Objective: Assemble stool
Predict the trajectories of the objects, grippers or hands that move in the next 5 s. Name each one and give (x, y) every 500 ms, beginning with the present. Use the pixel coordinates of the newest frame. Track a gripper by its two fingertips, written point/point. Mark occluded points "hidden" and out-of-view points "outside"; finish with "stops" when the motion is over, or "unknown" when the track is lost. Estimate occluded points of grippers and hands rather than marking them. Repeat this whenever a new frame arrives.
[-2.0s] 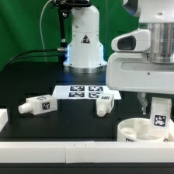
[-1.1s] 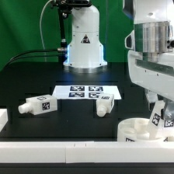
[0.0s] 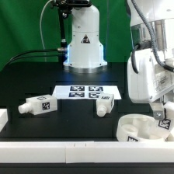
white stool leg with tags: (164, 122) (163, 122) (162, 122) (162, 122) (162, 122) (162, 122) (161, 122) (160, 122) (159, 122) (155, 125) (142, 124)
gripper: (168, 112)/(162, 117) (169, 111)/(161, 119) (167, 96)/outside (161, 99)/outside (158, 100)/outside (154, 102)/outside (160, 114)/outside (163, 120)/(172, 112) (157, 119)/(170, 117) (145, 122)/(163, 122) (132, 118)/(150, 124)

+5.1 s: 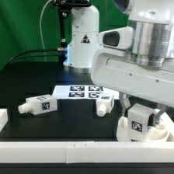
white stool leg with tags: (139, 124) (131, 122) (126, 120) stops
gripper: (133, 117)/(151, 124) (123, 115)/(135, 123) (120, 110)/(125, 117) (120, 105)/(129, 116) (121, 85)/(132, 95) (120, 85)/(132, 93) (115, 78)/(135, 84) (104, 85)/(128, 88) (103, 86)/(128, 88) (96, 90)/(122, 92) (89, 99)/(113, 102)

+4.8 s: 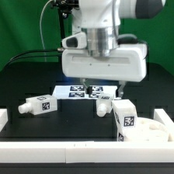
white stool leg with tags: (105, 104) (105, 104) (105, 104) (108, 102) (116, 100) (122, 100) (126, 102) (123, 102) (119, 103) (117, 103) (117, 103)
gripper: (92, 94)/(117, 96) (90, 99)/(114, 102) (95, 101)/(116, 103) (105, 101)/(117, 101) (107, 98)/(118, 97) (123, 100)/(128, 97) (126, 101)/(125, 97) (130, 102)/(122, 98) (128, 102)/(117, 98) (126, 101)/(114, 98) (135, 96)/(114, 88)

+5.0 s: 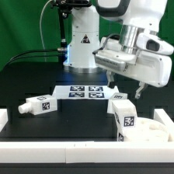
gripper: (135, 96)/(114, 88) (134, 93)/(120, 86) (125, 91)/(128, 87) (116, 90)/(133, 88) (112, 88)/(135, 89) (108, 88)/(133, 92) (105, 90)/(130, 94) (101, 90)/(127, 94) (98, 96)/(124, 99) (100, 97)/(125, 101) (104, 97)/(128, 104)

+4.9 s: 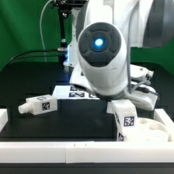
white stool leg with tags: (117, 103) (117, 103) (115, 103) (118, 92) (127, 87) (140, 86) (152, 86) (157, 91) (160, 99) (162, 106) (164, 113)
gripper: (103, 97)/(127, 104) (103, 97)/(125, 103) (108, 98)/(121, 102) (110, 79)/(124, 81) (126, 69)/(142, 70) (140, 70)/(157, 70) (148, 74)/(165, 74) (150, 83)/(166, 84) (162, 91)/outside (161, 93)/outside (159, 104)/outside

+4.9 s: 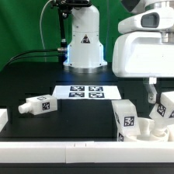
white stool leg with tags: (165, 112) (163, 116) (163, 117) (163, 117) (162, 117) (161, 118) (162, 118) (162, 118) (161, 118) stops
gripper: (158, 102)/outside (156, 108)/(172, 108) (157, 108)/(172, 108) (157, 108)/(172, 108) (155, 108)/(171, 108) (155, 110)/(171, 110) (152, 109)/outside (161, 104)/outside (144, 108)/outside (152, 107)/(171, 110) (154, 107)/(171, 113)

